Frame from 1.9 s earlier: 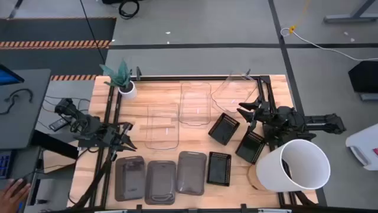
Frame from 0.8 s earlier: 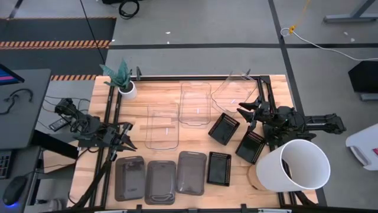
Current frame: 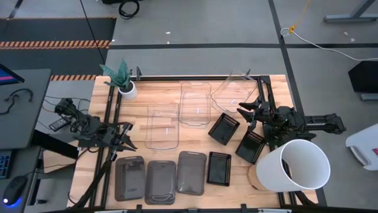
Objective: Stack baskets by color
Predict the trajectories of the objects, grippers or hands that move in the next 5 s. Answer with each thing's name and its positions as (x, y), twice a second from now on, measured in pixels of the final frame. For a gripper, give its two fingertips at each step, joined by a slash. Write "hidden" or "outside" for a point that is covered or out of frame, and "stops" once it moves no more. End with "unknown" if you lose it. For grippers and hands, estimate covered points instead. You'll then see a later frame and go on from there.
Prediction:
robot's right gripper: (237, 109)/(238, 104) (237, 109)/(238, 104) (237, 109)/(238, 104) (240, 104)/(241, 99) (238, 109)/(238, 103) (232, 105)/(234, 100) (217, 108)/(219, 103) (205, 125)/(206, 119) (193, 145)/(194, 139) (190, 147)/(190, 141) (205, 117)/(208, 112)

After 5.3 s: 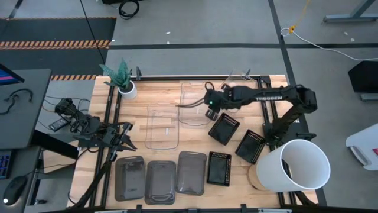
clear plastic bin: (234, 93) (234, 93) (234, 94) (235, 94) (236, 93) (227, 90) (218, 87) (205, 86) (198, 93) (201, 99) (202, 101)
robot's right gripper: (212, 105)/(215, 100) (217, 105)/(222, 99) (219, 108)/(222, 104) (220, 107)/(222, 105) (222, 107)/(222, 107) (224, 102)/(224, 102) (211, 108)/(211, 108) (200, 114)/(200, 114) (195, 119)/(195, 119) (200, 122)/(200, 122) (200, 123)/(200, 118)

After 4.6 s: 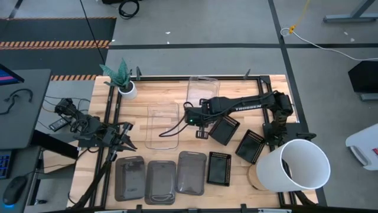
robot's left gripper: (137, 150)/(136, 151) (137, 150)/(136, 151) (137, 149)/(136, 151) (136, 148)/(135, 149) (147, 136)/(147, 137) (154, 141)/(154, 145) (162, 143)/(162, 151) (164, 141)/(164, 150) (164, 145)/(164, 151) (162, 148)/(162, 149) (162, 145)/(162, 145)
robot's right gripper: (200, 122)/(200, 121) (200, 123)/(201, 116) (209, 120)/(210, 113) (219, 128)/(219, 121) (225, 135)/(224, 129) (229, 131)/(229, 124) (232, 130)/(232, 123) stops

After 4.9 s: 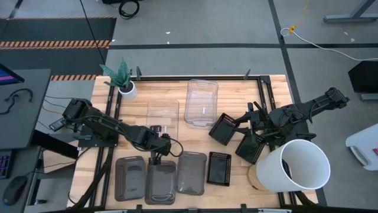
clear plastic bin: (162, 123) (168, 107) (173, 92) (183, 92) (195, 96) (199, 99) stops
robot's left gripper: (162, 146)/(162, 146) (162, 135)/(162, 136) (171, 118)/(171, 118) (194, 113)/(194, 113) (196, 121)/(196, 122) (196, 119)/(195, 125) (183, 128)/(183, 136) (147, 154)/(147, 161) (129, 155)/(130, 158) (124, 151)/(128, 159) (127, 153)/(130, 160)
robot's right gripper: (232, 129)/(231, 123) (231, 130)/(231, 123) (231, 130)/(230, 124) (231, 130)/(230, 124) (231, 130)/(231, 123) (231, 130)/(231, 123) (231, 131)/(231, 124) (229, 133)/(229, 126) (226, 136)/(225, 130) stops

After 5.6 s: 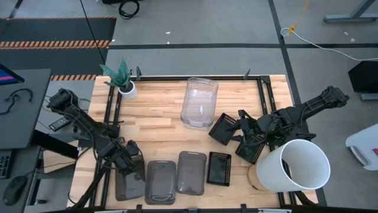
gray translucent bin: (130, 177) (131, 176) (139, 177) (159, 182) (163, 182) (164, 179) (166, 171) (169, 162) (171, 154) stops
gray translucent bin: (161, 182) (164, 183) (166, 184) (166, 184) (164, 184) (164, 180) (166, 172) (169, 162) (171, 154) stops
robot's left gripper: (129, 158)/(130, 159) (122, 152)/(122, 152) (134, 154)/(134, 155) (157, 161)/(157, 161) (158, 162)/(158, 164) (161, 148)/(163, 159) (173, 138)/(176, 148) (180, 129)/(182, 136) (175, 131)/(177, 140) (184, 131)/(183, 140) (176, 130)/(176, 137)

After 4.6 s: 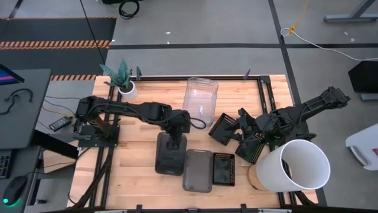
robot's left gripper: (183, 131)/(182, 140) (174, 132)/(174, 137) (169, 143)/(169, 144) (172, 140)/(171, 141) (169, 141)/(169, 145) (169, 138)/(167, 147) (182, 141)/(182, 149) (197, 144)/(198, 151) (208, 149)/(208, 156) (215, 152)/(215, 158) (217, 152)/(216, 158)
robot's right gripper: (225, 137)/(224, 130) (225, 139)/(225, 132) (225, 139)/(225, 132) (225, 139)/(225, 132) (226, 140)/(225, 133) (225, 140)/(225, 134) (225, 142)/(224, 136) (232, 137)/(231, 130) (236, 134)/(234, 127) (241, 133)/(239, 127) (242, 135)/(240, 129)

